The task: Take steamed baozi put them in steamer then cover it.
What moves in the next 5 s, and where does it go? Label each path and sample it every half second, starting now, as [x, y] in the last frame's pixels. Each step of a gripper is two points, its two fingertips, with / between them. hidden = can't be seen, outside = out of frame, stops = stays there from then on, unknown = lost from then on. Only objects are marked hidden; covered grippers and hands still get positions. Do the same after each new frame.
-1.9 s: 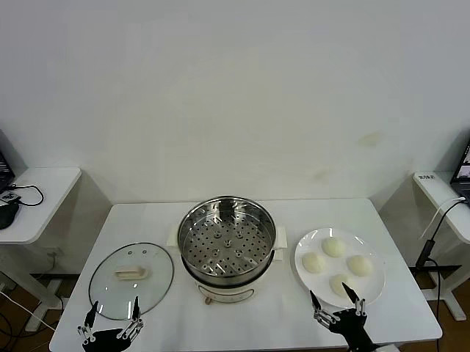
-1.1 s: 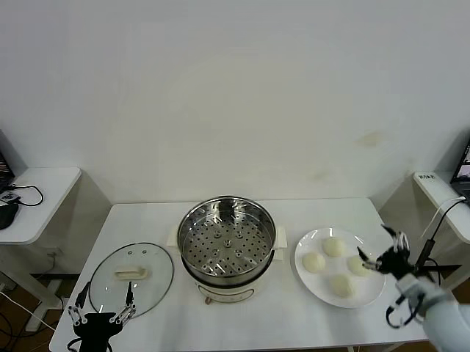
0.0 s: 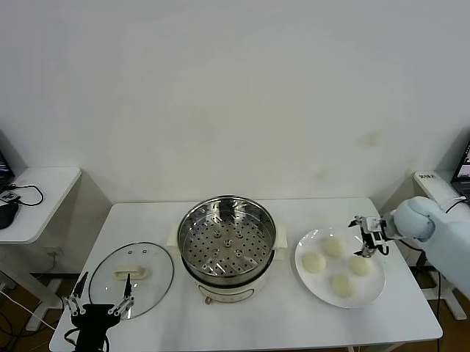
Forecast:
white baozi: [333, 247] [333, 247] [333, 246] [333, 244] [331, 223] [299, 189] [253, 196] [230, 209] [226, 218] stops
robot's left gripper: [90, 274]/[130, 275] [87, 273]/[128, 275] [87, 272]/[128, 273] [85, 272]/[127, 273] [88, 271]/[129, 273] [87, 268]/[129, 270] [79, 265]/[122, 267] [72, 264]/[116, 265] [70, 263]/[115, 264] [68, 263]/[113, 264] [70, 258]/[115, 260]
robot's right gripper: [350, 229]/[354, 254] [337, 233]/[341, 257] [332, 236]/[336, 256] [334, 236]/[337, 253] [333, 211]/[335, 229] [293, 173]/[296, 193] [238, 185]/[247, 204] [221, 205]/[236, 218] [218, 214]/[235, 224] [216, 203]/[238, 219] [251, 182]/[266, 208]

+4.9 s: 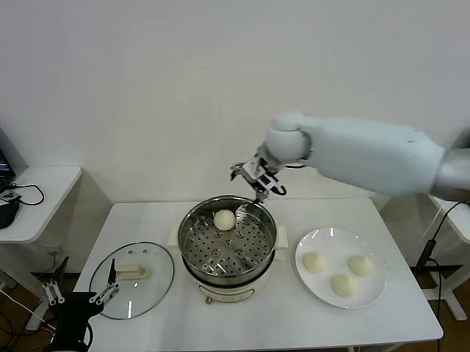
white baozi: [314, 263] [314, 263] [314, 263] [314, 263] [314, 263] [314, 261] [316, 254] [311, 231] [272, 231] [233, 230] [208, 232]
robot's left gripper: [69, 259]/[114, 261] [68, 258]/[113, 260] [66, 259]/[111, 260] [64, 260]/[109, 261] [64, 261]/[109, 262] [64, 261]/[109, 262] [64, 260]/[109, 262] [67, 257]/[112, 259] [65, 252]/[111, 254] [57, 248]/[104, 250] [55, 247]/[102, 249]
robot's right gripper: [239, 181]/[256, 205] [302, 202]/[311, 230] [322, 236]/[328, 264] [320, 251]/[325, 277] [313, 248]/[317, 273] [312, 250]/[315, 271] [316, 247]/[319, 263] [312, 210]/[313, 227] [264, 189]/[265, 208] [219, 213]/[220, 232] [204, 227]/[205, 245]

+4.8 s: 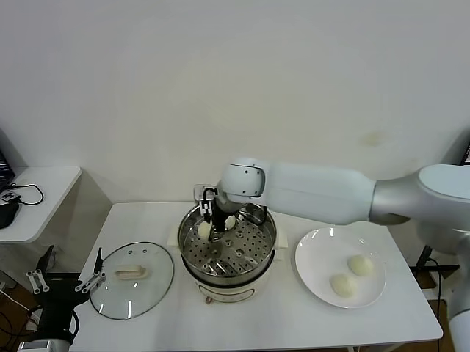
white baozi: [209, 230] [205, 235] [201, 240] stops
white baozi: [343, 285] [343, 285] [343, 285] [343, 285] [343, 285] [343, 285] [344, 285] [344, 283] [344, 279] [335, 243] [291, 210]
robot's left gripper: [54, 247]/[101, 249] [54, 247]/[101, 249] [53, 246]/[101, 248] [62, 246]/[109, 249] [65, 249]/[111, 252] [62, 251]/[108, 254] [61, 253]/[107, 255] [61, 253]/[107, 255] [61, 252]/[107, 254] stops
robot's right gripper: [208, 223]/[209, 241] [201, 227]/[202, 249] [210, 209]/[214, 236] [273, 204]/[282, 232] [328, 230]/[339, 258] [343, 259]/[354, 287] [343, 273]/[354, 300] [340, 274]/[349, 298] [340, 273]/[346, 291] [330, 231]/[335, 250] [285, 195]/[291, 215]

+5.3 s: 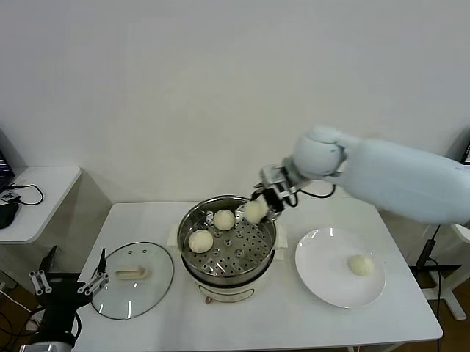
white baozi: [256, 211] [226, 237] [226, 254] [226, 260] stops
white baozi: [361, 265] [361, 265] [361, 265] [361, 265] [361, 265] [361, 265] [361, 265] [361, 265] [361, 265] [361, 264] [359, 248]
robot's left gripper: [58, 247]/[105, 250] [52, 248]/[100, 250] [49, 249]/[97, 250] [49, 249]/[98, 250] [49, 246]/[97, 248] [57, 241]/[104, 244] [67, 240]/[113, 245] [67, 244]/[113, 249] stops
robot's right gripper: [250, 204]/[258, 223] [220, 229]/[234, 246] [218, 248]/[235, 260] [215, 252]/[238, 266] [222, 225]/[246, 245] [283, 200]/[295, 228] [343, 225]/[351, 252] [362, 246]/[369, 272] [365, 252]/[369, 277] [361, 255]/[364, 274] [364, 245]/[366, 262]

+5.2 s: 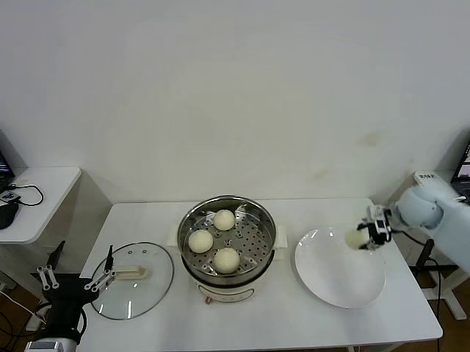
white baozi: [358, 238] [305, 198] [265, 212] [250, 227] [250, 235] stops
robot's left gripper: [66, 243]/[112, 247] [66, 242]/[112, 246] [59, 240]/[107, 243] [57, 240]/[105, 243] [57, 241]/[104, 243] [57, 241]/[104, 243] [60, 239]/[106, 242] [69, 238]/[113, 242] [70, 258]/[106, 271] [108, 273]/[122, 292] [127, 267]/[134, 286]
robot's right gripper: [357, 229]/[359, 247] [303, 188]/[304, 208] [254, 199]/[255, 219] [252, 220]/[253, 239] [253, 226]/[254, 246] [253, 212]/[253, 239] [255, 188]/[248, 216] [273, 164]/[250, 186] [371, 214]/[340, 217] [403, 233]/[368, 231] [422, 242]/[384, 238]

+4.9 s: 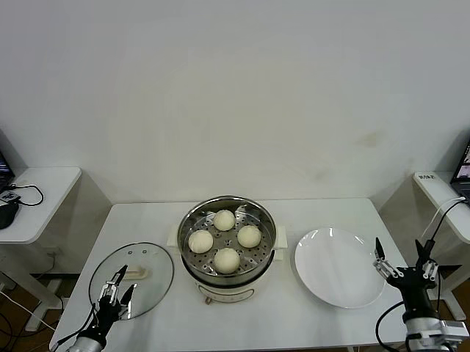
glass lid with cream handle: [131, 281] [131, 281] [133, 279] [135, 276] [136, 274] [137, 271] [137, 270] [131, 270] [114, 267] [94, 254] [141, 242]
robot's left gripper: [126, 268]/[134, 287] [121, 261]/[127, 280] [122, 255]/[127, 274] [126, 244]/[130, 263] [129, 241]/[135, 259] [130, 239]/[135, 257] [136, 248]/[138, 256] [135, 251]/[136, 252] [109, 245]/[110, 247] [87, 224]/[88, 226] [137, 213]/[139, 215]
robot's right gripper: [418, 241]/[381, 237] [431, 246]/[391, 241] [434, 251]/[393, 245] [434, 254]/[394, 247] [431, 254]/[391, 248] [427, 256]/[388, 249] [425, 257]/[386, 250] [424, 256]/[384, 250] [415, 255]/[376, 250] [401, 259]/[364, 259] [385, 260]/[350, 264]

